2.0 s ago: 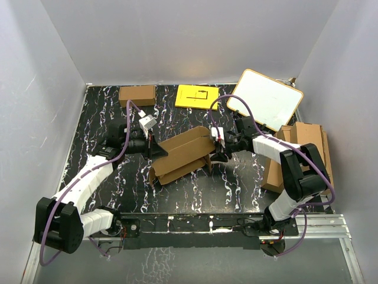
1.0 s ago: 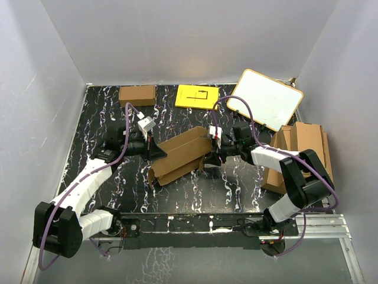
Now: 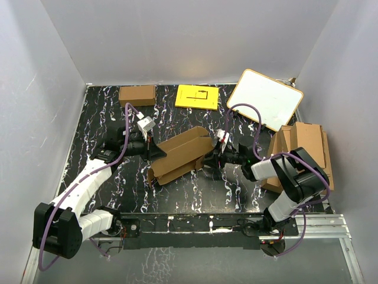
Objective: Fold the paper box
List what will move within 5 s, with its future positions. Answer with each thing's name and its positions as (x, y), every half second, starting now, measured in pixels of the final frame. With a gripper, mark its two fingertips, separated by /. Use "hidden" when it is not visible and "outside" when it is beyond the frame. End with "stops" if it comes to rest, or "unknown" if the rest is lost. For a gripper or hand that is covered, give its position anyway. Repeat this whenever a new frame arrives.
brown cardboard box with lid flap: (180, 156) (180, 155) (180, 155) (180, 154) (180, 152) (180, 148) (181, 154) (182, 156) stops
robot's right gripper: (201, 161)/(203, 156) (200, 159)/(201, 156) (200, 158)/(201, 156) (198, 158)/(201, 153) (198, 154)/(199, 153) (199, 148)/(200, 146) (204, 149)/(204, 148) (207, 151)/(207, 149) (204, 148)/(205, 147) (204, 152)/(205, 150) (205, 154)/(205, 153)

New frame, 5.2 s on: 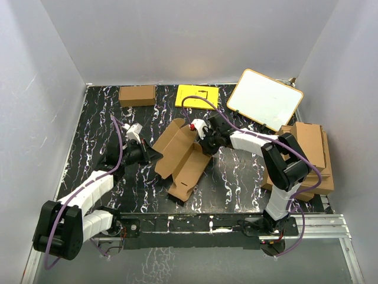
brown cardboard box with lid flap: (181, 159) (181, 159) (181, 159) (180, 157) (179, 153) (182, 153) (185, 152) (186, 155) (186, 157) (188, 157) (193, 158)
robot's left gripper: (162, 155)/(162, 155) (162, 156)/(162, 156) (162, 156)/(163, 156) (162, 155)/(162, 155) (161, 147)/(161, 147) (163, 140)/(164, 141) (169, 144)/(169, 144) (174, 146)/(174, 147) (175, 147)/(175, 148) (175, 147)/(175, 148) (162, 142)/(171, 153)
robot's right gripper: (204, 152)/(205, 151) (204, 154)/(206, 151) (202, 151)/(204, 149) (202, 149)/(202, 148) (206, 146)/(210, 139) (218, 148)/(220, 135) (215, 132)/(215, 111) (206, 147)/(204, 131) (204, 145)/(203, 138) (204, 143)/(204, 142) (211, 146)/(211, 145)

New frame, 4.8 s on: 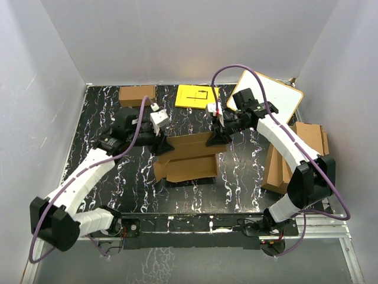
brown cardboard box with lid flap: (189, 157) (197, 158) (197, 157) stops
robot's left gripper: (171, 141)/(175, 148) (154, 151)/(162, 155) (166, 159)/(168, 158) (171, 158)/(172, 158) (177, 157)/(178, 157) (179, 157)/(180, 157) (178, 157)/(179, 156) (179, 157)/(179, 156) (177, 157)/(178, 157) (173, 161)/(174, 161) (167, 165)/(169, 165)
robot's right gripper: (205, 144)/(205, 143) (216, 146)/(216, 145) stops

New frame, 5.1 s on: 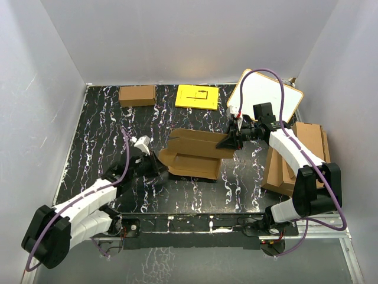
robot's left gripper: (167, 168)/(168, 168) (168, 172)/(168, 172) (175, 165)/(176, 165) (180, 165)/(180, 165) (171, 163)/(173, 163) (156, 166)/(166, 165) (160, 166)/(166, 165) (166, 166)/(167, 166) (173, 165)/(174, 165) (173, 166)/(178, 165) (169, 166)/(178, 164)

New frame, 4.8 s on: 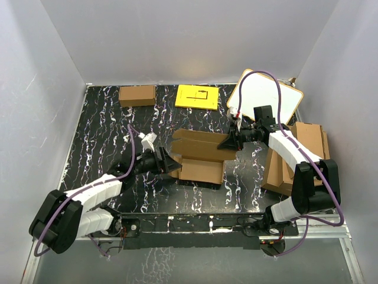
robot's left gripper: (172, 166)/(181, 165) (156, 157)/(163, 154) (151, 168)/(153, 167) (164, 169)/(166, 168) (169, 167)/(172, 165) (174, 171)/(178, 169) (177, 169)/(183, 167) (178, 166)/(186, 164) (177, 166)/(185, 165) (177, 167)/(182, 167) (178, 165)/(179, 165)

